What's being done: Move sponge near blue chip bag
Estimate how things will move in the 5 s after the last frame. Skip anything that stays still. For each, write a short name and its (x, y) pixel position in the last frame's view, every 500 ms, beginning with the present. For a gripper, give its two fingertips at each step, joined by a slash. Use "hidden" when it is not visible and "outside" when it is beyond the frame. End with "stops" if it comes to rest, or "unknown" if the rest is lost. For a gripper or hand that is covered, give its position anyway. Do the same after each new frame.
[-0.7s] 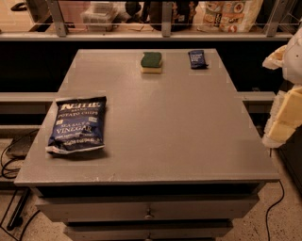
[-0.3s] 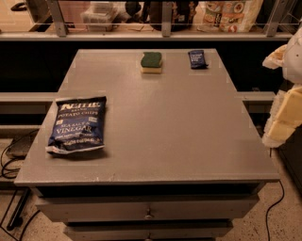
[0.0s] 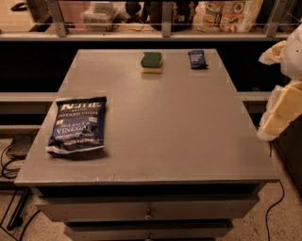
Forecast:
green and yellow sponge: (151, 63) (151, 63) (151, 63) (151, 63) (151, 63) (151, 63) (151, 63) (151, 62) (151, 62) (147, 60) (133, 56)
robot gripper: (263, 136)/(260, 60) (237, 117)/(246, 50) (218, 105)/(233, 45) (201, 96)/(221, 45) (180, 87)/(204, 46) (161, 80)/(186, 49) (149, 76)/(173, 50) (146, 74)/(166, 55) (144, 71)/(159, 59) (140, 69)/(151, 61) (129, 67)/(138, 58)

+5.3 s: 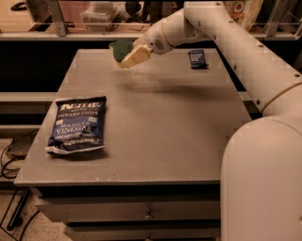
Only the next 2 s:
green and yellow sponge: (122, 53) (113, 68) (105, 83) (112, 94) (120, 105)
robot gripper: (121, 64)/(127, 55) (118, 80)/(120, 68) (115, 95)/(112, 81) (120, 103)/(118, 84) (123, 103)/(122, 74)

